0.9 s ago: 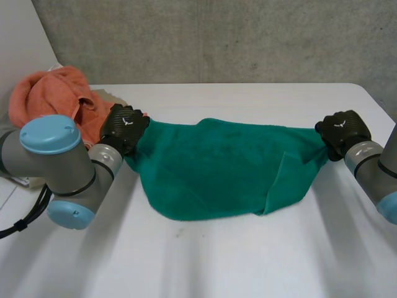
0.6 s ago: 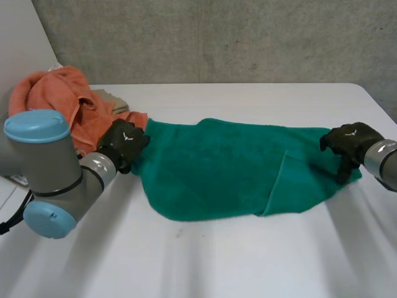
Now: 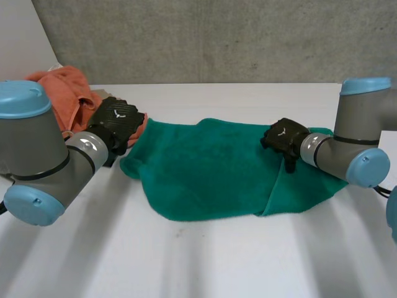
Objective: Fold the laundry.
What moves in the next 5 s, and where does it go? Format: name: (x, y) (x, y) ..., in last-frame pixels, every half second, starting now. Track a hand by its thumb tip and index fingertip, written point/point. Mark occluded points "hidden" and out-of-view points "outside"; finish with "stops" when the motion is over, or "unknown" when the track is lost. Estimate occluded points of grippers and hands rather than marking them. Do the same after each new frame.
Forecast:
green towel: (234, 168) (234, 168) (237, 168) (251, 113) (229, 129) (224, 144) (227, 144) (228, 143) (229, 146) (231, 162) (233, 178)
left robot hand: (121, 151)/(141, 120) (124, 165)/(145, 133) (128, 179)/(150, 155) (119, 85)/(128, 73) (128, 138)/(135, 126) (133, 178)/(145, 162) (139, 191)/(158, 164) (146, 180)/(165, 155) (148, 169)/(164, 148) (129, 177)/(143, 159) (110, 186)/(122, 170)
right robot hand: (290, 170)/(264, 145) (308, 158)/(287, 141) (355, 158)/(339, 143) outside (351, 128)/(346, 119) (350, 144)/(344, 133) (348, 150)/(342, 140) (345, 153)/(338, 143) (344, 157)/(337, 146) (352, 167)/(342, 155) (360, 178)/(348, 164)

